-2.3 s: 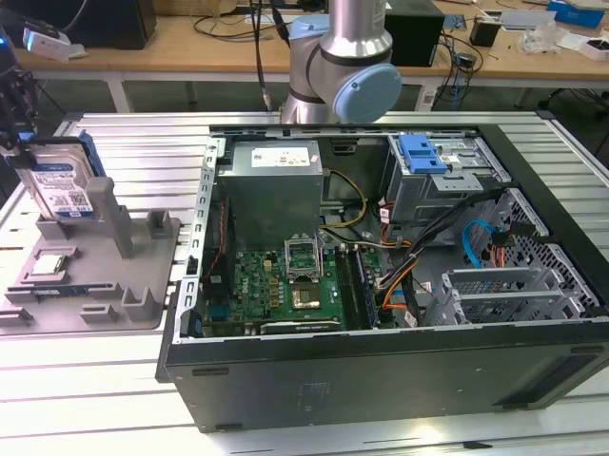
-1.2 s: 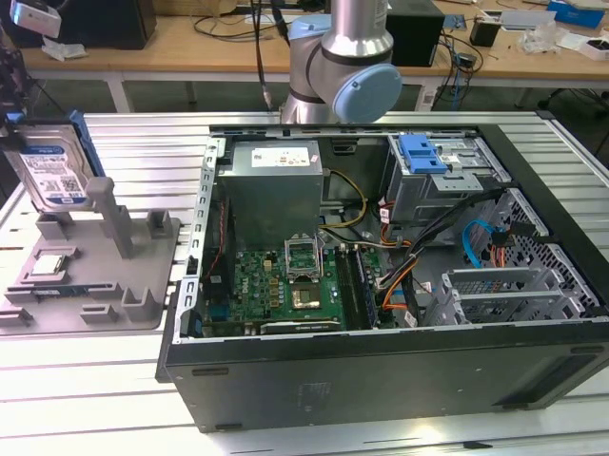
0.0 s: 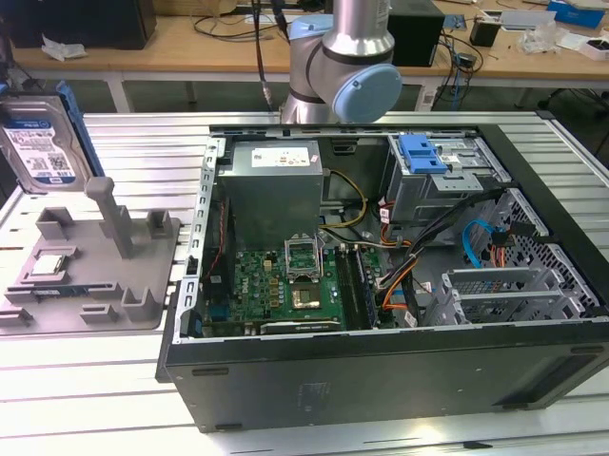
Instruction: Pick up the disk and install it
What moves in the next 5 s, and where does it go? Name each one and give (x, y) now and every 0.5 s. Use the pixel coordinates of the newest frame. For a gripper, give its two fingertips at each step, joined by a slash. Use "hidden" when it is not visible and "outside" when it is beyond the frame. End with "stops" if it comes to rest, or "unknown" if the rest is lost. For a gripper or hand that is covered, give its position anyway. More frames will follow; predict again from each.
hard disk in blue caddy: (45, 142) (38, 125) (31, 111) (25, 96) (23, 85) (28, 82) (32, 80) (37, 77) (45, 77) (54, 79) (66, 82)
gripper: (11, 113)/(1, 124) (3, 97)/outside outside outside outside outside outside outside (3, 40)/outside (14, 42)/(2, 53) (26, 45)/(14, 56)

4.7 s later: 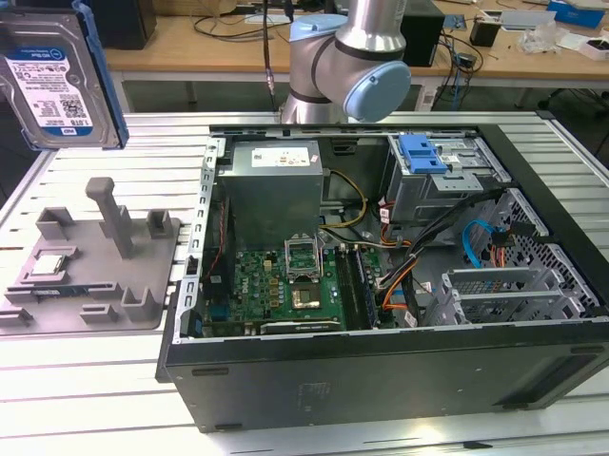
hard disk in blue caddy: (58, 80) (72, 83) (89, 87) (110, 92) (132, 98) (147, 102) (167, 106) (191, 112) (216, 117) (242, 123) (267, 128)
gripper: (18, 43)/(6, 54) (31, 46)/(19, 57) (54, 51)/(43, 62) (78, 56)/(68, 68) (100, 61)/(91, 73) (118, 65)/(110, 77) (140, 70)/(132, 83) (158, 73)/(152, 87) (182, 79)/(177, 93) (208, 84)/(205, 99) (233, 89)/(231, 104)

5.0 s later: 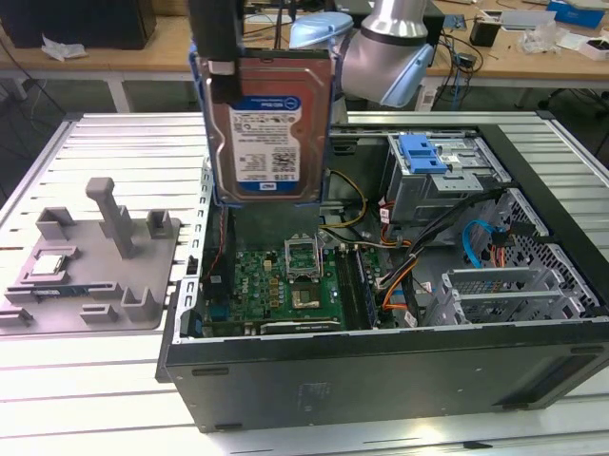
hard disk in blue caddy: (267, 128) (304, 135) (335, 141) (356, 146) (377, 150) (397, 154) (402, 155) (406, 155) (417, 157) (444, 161) (477, 167)
gripper: (233, 89)/(231, 104) (264, 95)/(264, 111) (307, 103)/(309, 120) (347, 111)/(352, 129) (367, 114)/(373, 132) (368, 114)/(374, 132) (368, 114)/(375, 132) (368, 114)/(375, 132) (379, 115)/(386, 133) (406, 119)/(415, 138) (436, 127)/(447, 147)

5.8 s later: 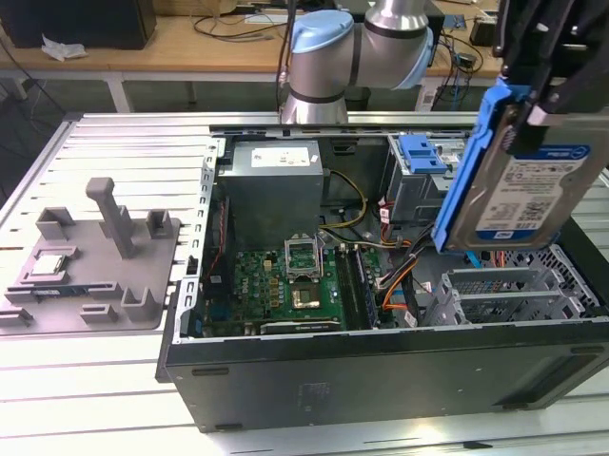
hard disk in blue caddy: (528, 177) (549, 177) (556, 178) (559, 178) (559, 178) (559, 178) (559, 178) (559, 178) (558, 179) stops
gripper: (490, 133)/(505, 153) (523, 134)/(540, 154) (531, 135)/(548, 155) (534, 135)/(552, 155) (534, 135)/(552, 155) (534, 135)/(552, 155) (534, 135)/(552, 155) (533, 136)/(552, 156) (532, 137)/(551, 157) stops

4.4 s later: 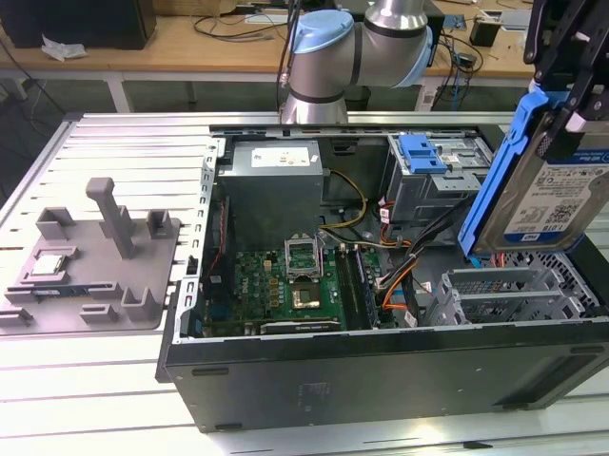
hard disk in blue caddy: (558, 180) (556, 183) (556, 185) (555, 187) (554, 190) (553, 192) (552, 193) (551, 196) (549, 200) (548, 203) (547, 205)
gripper: (532, 138)/(550, 158) (531, 140)/(549, 160) (529, 143)/(548, 163) (529, 145)/(546, 165) (528, 148)/(546, 168) (527, 150)/(545, 170) (526, 152)/(544, 172) (525, 154)/(543, 174) (522, 160)/(540, 180) (521, 163)/(539, 183) (521, 166)/(538, 187)

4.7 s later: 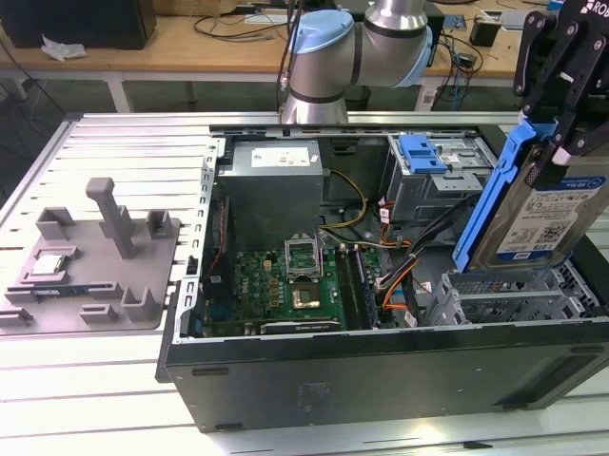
hard disk in blue caddy: (548, 204) (547, 206) (546, 208) (545, 209) (544, 211) (543, 213) (542, 214) (541, 216) stops
gripper: (521, 164)/(538, 185) (521, 167)/(538, 188) (520, 169)/(537, 189) (519, 171)/(536, 192) (517, 173)/(534, 194) (517, 175)/(533, 196) (516, 176)/(532, 197) (516, 177)/(532, 198) (517, 179)/(533, 201) stops

